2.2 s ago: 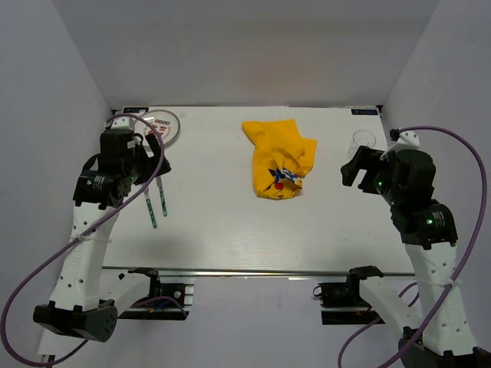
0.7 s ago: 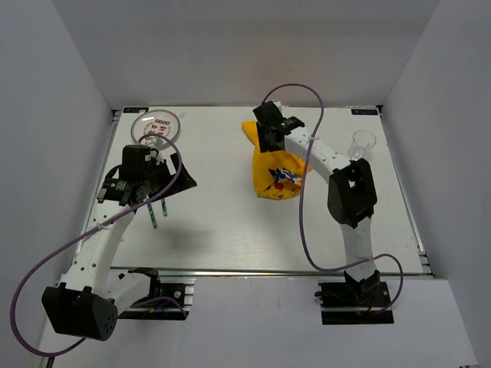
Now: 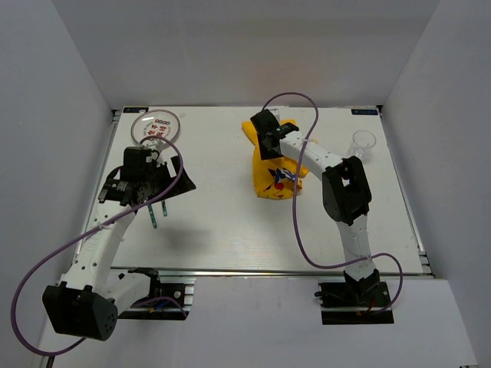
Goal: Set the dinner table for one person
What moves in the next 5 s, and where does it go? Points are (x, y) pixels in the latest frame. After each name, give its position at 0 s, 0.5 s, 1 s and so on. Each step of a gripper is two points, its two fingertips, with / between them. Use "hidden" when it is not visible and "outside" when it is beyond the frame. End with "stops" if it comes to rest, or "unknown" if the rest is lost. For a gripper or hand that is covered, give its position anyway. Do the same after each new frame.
yellow Pikachu cloth placemat: (278, 157) (278, 157) (278, 157) (278, 157) (278, 157) (278, 157) (278, 157) (277, 155) (261, 136) (253, 149) (254, 140)
robot's left gripper: (172, 194)/(194, 186) (173, 195)/(195, 188) (174, 197)/(196, 189) (196, 184)/(214, 175) (238, 158)/(251, 151) (250, 160)/(257, 157) (255, 160)/(255, 160) (252, 153)/(252, 153) (195, 83)/(195, 83) (146, 98)/(146, 98) (182, 81)/(182, 81)
robot's right gripper: (270, 156)/(281, 154) (266, 159)/(276, 157) (274, 156)/(277, 155) (274, 158)/(274, 158) (275, 158)/(275, 158) (273, 157)/(273, 157) (274, 156)/(274, 156) (279, 156)/(279, 156) (339, 121)/(339, 121) (358, 116)/(358, 116) (320, 85)/(320, 85)

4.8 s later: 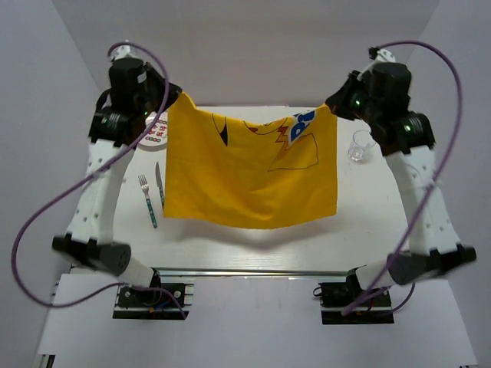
yellow Pikachu cloth placemat: (252, 168) (257, 102) (258, 165) (258, 169) (258, 168) (259, 161) stops
robot's left gripper: (178, 87)/(178, 87) (178, 67)/(178, 67) (175, 200)/(194, 186) (181, 150)/(201, 137) (196, 174)/(216, 164) (198, 169)/(218, 159) (198, 164)/(216, 155) (192, 151)/(211, 141) (141, 135)/(164, 120) (131, 151)/(143, 132) (134, 156)/(141, 138)
robot's right gripper: (328, 100)/(328, 100) (333, 74)/(333, 74) (316, 179)/(337, 185) (307, 155)/(328, 161) (294, 170)/(315, 171) (292, 157)/(312, 158) (291, 157)/(312, 158) (294, 137)/(316, 140) (318, 133)/(344, 135) (297, 172)/(314, 169) (296, 175)/(310, 168)

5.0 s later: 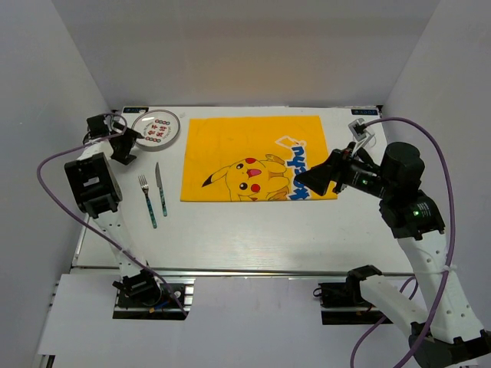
white plate with red lettering: (156, 128) (156, 127) (166, 114) (247, 126) (253, 146) (256, 158) stops
robot's left gripper: (135, 156)/(142, 138) (142, 141)/(142, 141) (151, 126)/(151, 126) (227, 136)/(227, 136) (236, 152)/(236, 152) (233, 165)/(239, 159) (211, 168)/(227, 155) (174, 152)/(196, 141) (150, 172)/(175, 162) (150, 175)/(175, 166) (155, 175)/(179, 165)
robot's right gripper: (296, 175)/(310, 168) (295, 173)/(309, 166) (296, 171)/(310, 166) (300, 167)/(316, 164) (301, 172)/(317, 170) (301, 174)/(318, 172) (300, 174)/(316, 172) (301, 159)/(322, 162) (339, 117)/(360, 130) (372, 123)/(389, 137) (368, 143)/(381, 152)

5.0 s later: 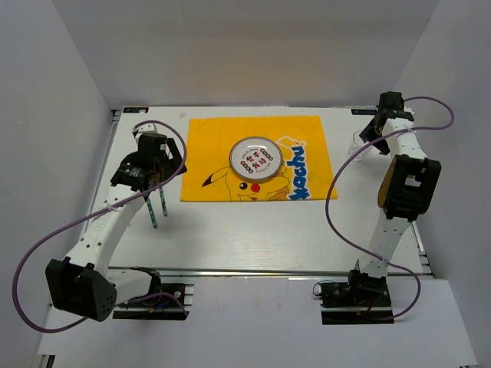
clear drinking glass: (361, 146) (357, 143) (340, 108) (308, 121) stops
knife with teal handle: (161, 189) (161, 189) (161, 189) (161, 189) (161, 189) (161, 189) (161, 189) (161, 189) (161, 188) (162, 187) (181, 142)
robot's left gripper: (154, 175)/(179, 165) (156, 175)/(181, 166) (158, 176)/(183, 167) (161, 177)/(186, 169) (162, 177)/(187, 170) (163, 177)/(187, 169) (161, 182)/(185, 173) (150, 184)/(172, 173) (154, 200)/(172, 190) (164, 195)/(164, 195) (186, 147)/(186, 147)
robot's right gripper: (367, 143)/(381, 153) (370, 151)/(370, 151) (346, 105)/(347, 105) (319, 121)/(319, 121) (319, 117)/(320, 117) (314, 115)/(323, 118) (323, 79)/(345, 86) (330, 119)/(352, 123) (320, 138)/(340, 138) stops

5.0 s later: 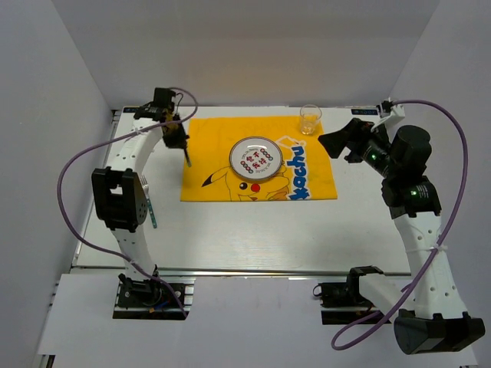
knife with teal handle: (182, 140) (286, 146) (299, 154) (306, 165) (308, 167) stops
robot's left gripper: (186, 147)/(186, 147) (289, 154)/(289, 154) (303, 163)/(303, 163) (307, 172)/(307, 172) (310, 176)/(310, 176) (309, 178)/(311, 176) (307, 178)/(317, 173) (283, 145)/(305, 138) (131, 195)/(150, 181) (134, 207)/(151, 193) (147, 204)/(147, 204)
robot's right gripper: (320, 136)/(340, 137) (329, 122)/(351, 127) (330, 127)/(352, 133) (329, 131)/(351, 137) (330, 132)/(352, 138) (329, 134)/(351, 139) (328, 134)/(350, 139) (334, 124)/(357, 129) (327, 134)/(348, 139) (322, 135)/(343, 139) (321, 135)/(341, 139)

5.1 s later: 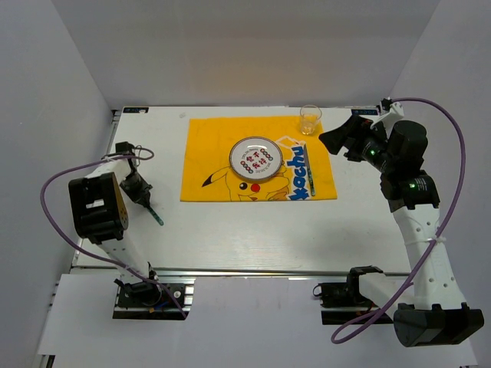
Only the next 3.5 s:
fork with teal handle: (145, 202) (173, 147) (204, 169) stops
robot's left gripper: (146, 204)/(146, 204) (186, 138)/(186, 138) (204, 171)/(204, 171) (207, 169)/(208, 169) (206, 170)/(210, 170) (187, 161)/(210, 158) (129, 158)/(157, 145) (110, 193)/(139, 177)
robot's right gripper: (321, 135)/(341, 139) (319, 134)/(339, 138) (316, 137)/(335, 139) (315, 139)/(335, 140) (315, 139)/(334, 140) (321, 138)/(343, 141) (350, 158)/(379, 163) (364, 184)/(395, 190)

